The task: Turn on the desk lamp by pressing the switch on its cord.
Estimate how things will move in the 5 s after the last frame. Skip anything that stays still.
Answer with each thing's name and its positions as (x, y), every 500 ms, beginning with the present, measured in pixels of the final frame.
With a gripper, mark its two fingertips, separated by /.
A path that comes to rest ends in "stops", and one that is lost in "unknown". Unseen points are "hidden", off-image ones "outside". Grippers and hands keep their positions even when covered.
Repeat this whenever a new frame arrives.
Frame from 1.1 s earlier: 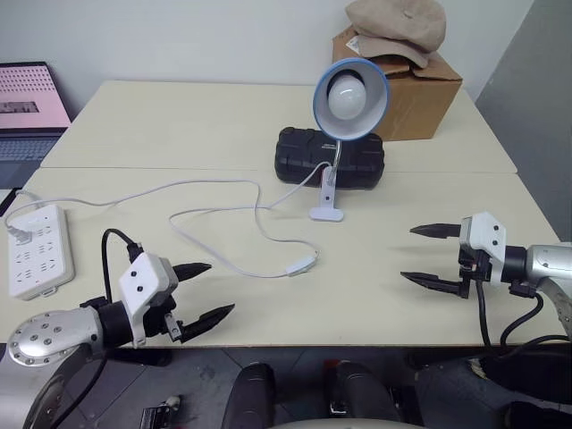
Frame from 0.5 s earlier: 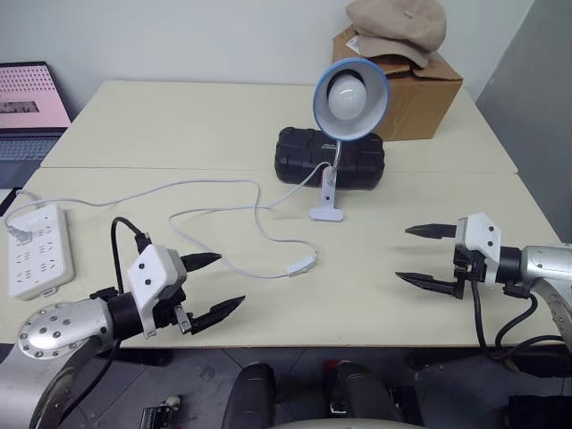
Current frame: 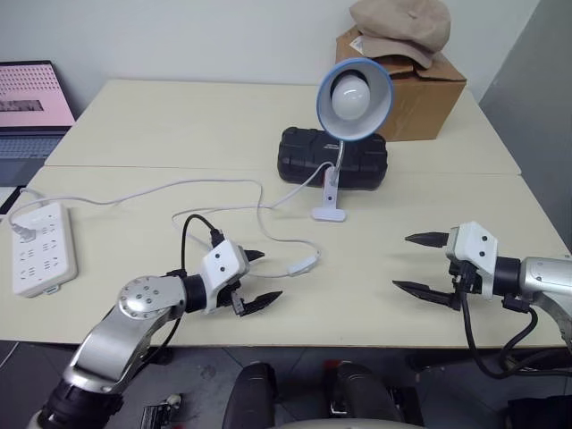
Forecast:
white inline cord switch: (303, 265) (305, 265) (304, 265) (302, 266) (296, 263) (290, 260) (286, 259) (286, 263) stops
left gripper: (265, 254)/(283, 291) (289, 249)/(303, 283) (298, 261)/(305, 282) (296, 266)/(301, 275) (290, 263)/(295, 273) (284, 261)/(289, 270) (280, 260)/(286, 270) (280, 263)/(285, 273) (280, 265)/(284, 276) (280, 265)/(284, 277) (278, 262)/(283, 272)
right gripper: (404, 239)/(391, 281) (399, 251)/(386, 294) (395, 249)/(381, 293) (370, 238)/(360, 285) (340, 240)/(334, 281) (310, 242)/(308, 276) (291, 246)/(292, 270) (290, 251)/(292, 276) (289, 256)/(292, 282) (288, 254)/(291, 278) (288, 247)/(291, 274)

